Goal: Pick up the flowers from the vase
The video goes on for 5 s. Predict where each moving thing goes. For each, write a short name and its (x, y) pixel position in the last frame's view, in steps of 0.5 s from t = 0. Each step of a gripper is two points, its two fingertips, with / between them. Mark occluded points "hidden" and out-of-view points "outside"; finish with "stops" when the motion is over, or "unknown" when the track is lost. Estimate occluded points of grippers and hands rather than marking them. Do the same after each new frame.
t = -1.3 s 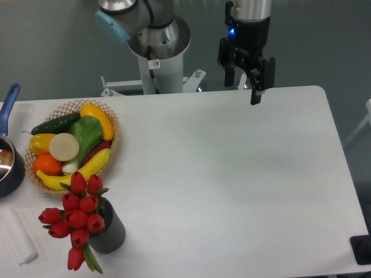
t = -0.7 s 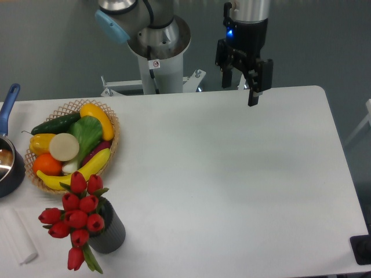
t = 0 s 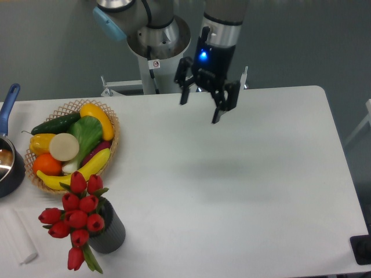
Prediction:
red tulip bouquet: (77, 219) (77, 219) (77, 219) (77, 219) (77, 219) (77, 219) (76, 218) (75, 216) (74, 215) (70, 216) (66, 218)
gripper: (222, 116)/(193, 100) (182, 142)/(153, 120) (165, 177)/(137, 153) (140, 197)/(115, 169) (122, 221)/(99, 190) (114, 228)/(92, 195) (107, 232)/(86, 200) (101, 231)/(80, 198) (97, 231)/(77, 198) (92, 230)/(74, 200) (86, 226)/(76, 209)

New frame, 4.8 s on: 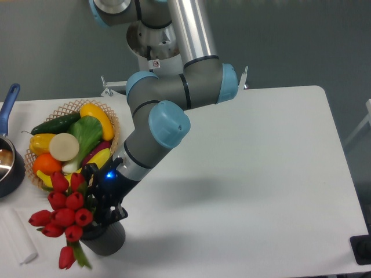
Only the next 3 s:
red tulip bouquet: (66, 217) (66, 219) (68, 220) (71, 214) (72, 199) (80, 175) (123, 151)
gripper: (87, 226)/(76, 206) (86, 226)/(77, 209) (86, 225)/(78, 210) (91, 220)/(81, 205) (86, 208)/(76, 192) (88, 192)/(75, 176) (125, 166)/(109, 150)

